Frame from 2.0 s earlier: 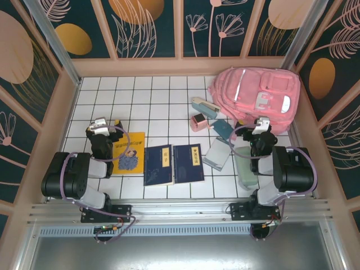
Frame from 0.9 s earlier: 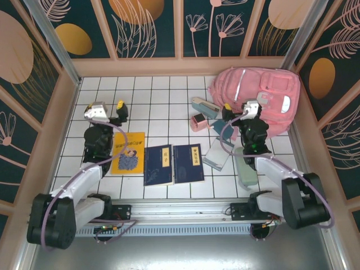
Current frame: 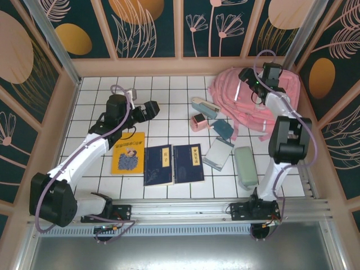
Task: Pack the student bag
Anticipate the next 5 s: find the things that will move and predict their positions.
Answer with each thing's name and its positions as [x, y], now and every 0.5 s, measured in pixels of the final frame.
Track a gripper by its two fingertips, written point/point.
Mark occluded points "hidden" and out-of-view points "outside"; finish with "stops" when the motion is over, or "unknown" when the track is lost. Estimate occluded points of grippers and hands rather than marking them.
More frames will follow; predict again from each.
pink backpack: [256, 99] [256, 99] [254, 99] [253, 89] [238, 78] [206, 66] [201, 68] [199, 70] [196, 70] [195, 69] [194, 67]
robot's left gripper: [141, 111]/[157, 106] [145, 110]/[160, 106] [146, 110]/[160, 105] [144, 111]/[159, 106] [141, 107]/[157, 102] [132, 80]/[149, 74] [155, 67]/[165, 55] [160, 69]/[168, 57] [166, 61]/[167, 58] [166, 63]/[167, 61] [171, 53]/[171, 51]
robot's right gripper: [242, 74]/[253, 83] [240, 75]/[246, 82] [232, 80]/[235, 83] [241, 68]/[241, 68] [241, 48]/[242, 48] [214, 37]/[214, 37] [209, 38]/[209, 38] [205, 40]/[205, 40] [200, 42]/[201, 42] [211, 47]/[226, 52] [201, 105]/[201, 105]

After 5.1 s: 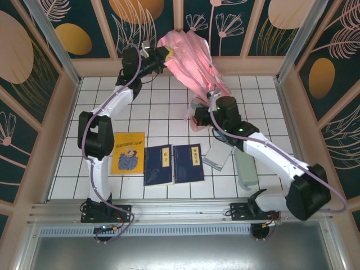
pink backpack: [194, 66] [180, 57] [130, 58] [134, 73] [137, 80] [139, 78] [147, 81] [165, 87] [170, 89] stops
robot's left gripper: [171, 53]/[171, 50] [166, 46]/[166, 44] [125, 58]/[126, 56] [131, 92]/[131, 90] [132, 81]/[132, 79] [136, 79]/[136, 76] [130, 80]/[135, 66] [121, 90]/[137, 78] [137, 93]/[152, 82] [141, 105]/[147, 91] [148, 92]/[148, 92]
robot's right gripper: [197, 110]/[197, 110] [204, 77]/[204, 77] [169, 68]/[171, 68] [176, 105]/[185, 107] [173, 98]/[179, 97] [152, 86]/[157, 96] [163, 76]/[164, 76] [189, 87]/[189, 87] [195, 93]/[195, 93] stops

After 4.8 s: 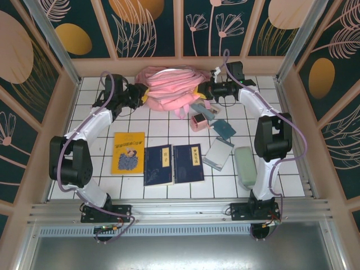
pink backpack: [172, 89] [164, 92] [154, 94] [155, 95] [156, 95] [156, 95] [154, 92] [153, 90] [158, 92] [162, 90] [163, 89]
robot's left gripper: [147, 95]/[148, 90] [139, 96]/[139, 96] [131, 96]/[131, 95] [140, 101]/[140, 101] [140, 101]/[140, 101] [142, 98]/[142, 97] [144, 96]/[144, 96] [146, 97]/[145, 92] [133, 90]/[143, 81] [140, 111]/[152, 109] [145, 113]/[156, 111]
robot's right gripper: [195, 93]/[195, 93] [193, 89]/[200, 99] [179, 101]/[186, 116] [167, 100]/[170, 118] [173, 106]/[176, 123] [172, 107]/[173, 123] [171, 101]/[171, 117] [168, 100]/[168, 101] [178, 101]/[178, 103] [183, 93]/[184, 95] [182, 92]/[183, 95]

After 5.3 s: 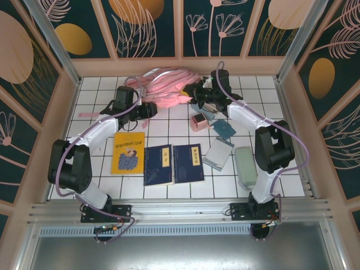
pink backpack: [161, 88] [161, 89] [157, 91] [151, 94] [149, 97] [149, 101] [151, 100] [156, 103] [161, 106] [166, 109] [166, 109]
robot's left gripper: [148, 110]/[156, 109] [151, 108]/[151, 108] [156, 107]/[156, 106] [164, 110]/[164, 110] [160, 105]/[167, 99] [141, 130]/[144, 119] [144, 127]/[144, 119] [142, 118]/[142, 118] [135, 111]/[135, 111] stops
robot's right gripper: [181, 92]/[181, 94] [179, 92]/[180, 94] [174, 97]/[176, 99] [168, 103]/[170, 105] [166, 113]/[168, 115] [171, 119]/[172, 121] [170, 118]/[171, 120] [170, 119]/[173, 120] [168, 136]/[173, 130] [152, 123]/[158, 116] [148, 125]/[156, 123]

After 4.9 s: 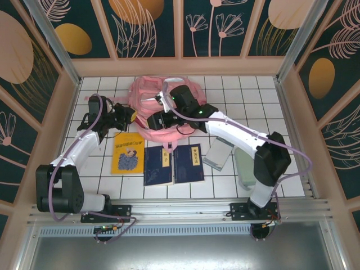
pink backpack: [166, 109] [166, 109] [166, 109] [166, 109] [161, 109] [160, 109] [155, 104] [153, 105] [151, 106] [147, 107] [144, 107]
robot's left gripper: [136, 113]/[136, 113] [136, 113]/[136, 113] [136, 113]/[136, 112] [137, 113]/[137, 112] [129, 110]/[129, 110] [125, 108]/[125, 107] [125, 105]/[125, 105] [122, 99]/[122, 98] [120, 97]/[120, 96] [123, 96]/[123, 96] [128, 113]/[131, 104]
robot's right gripper: [148, 124]/[155, 121] [146, 125]/[154, 124] [148, 125]/[148, 125] [162, 125]/[163, 125] [185, 120]/[185, 120] [200, 110]/[200, 110] [197, 98]/[198, 98] [194, 90]/[199, 92] [174, 104]/[180, 103] [155, 133]/[161, 131] [168, 100]/[173, 102]

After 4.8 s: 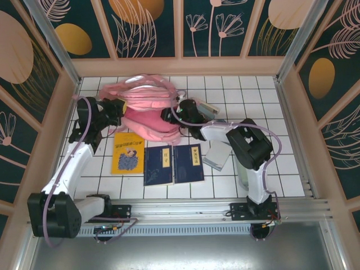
pink backpack: [143, 107] [145, 107] [140, 107] [139, 107] [138, 109] [141, 110] [141, 111] [141, 111] [145, 109] [154, 107] [160, 107]
pink pencil sharpener: hidden [199, 124] [199, 124] [199, 124] [199, 124] [199, 124] [199, 124] [197, 124] [199, 116] [180, 94] [164, 101]
robot's left gripper: [126, 103]/[126, 102] [123, 104]/[133, 98] [154, 103]/[167, 106] [159, 106]/[159, 106] [149, 89]/[149, 89] [151, 86]/[151, 86] [148, 88]/[149, 88] [147, 87]/[147, 87] [148, 81]/[148, 81] [159, 75]/[159, 75] [167, 72]/[167, 72]
robot's right gripper: [162, 113]/[169, 114] [166, 103]/[170, 107] [165, 104]/[168, 107] [165, 105]/[168, 108] [173, 94]/[188, 97] [203, 104]/[221, 107] [188, 119]/[206, 117] [190, 123]/[203, 121] [195, 115]/[207, 114] [182, 91]/[194, 92] [162, 96]/[173, 99]

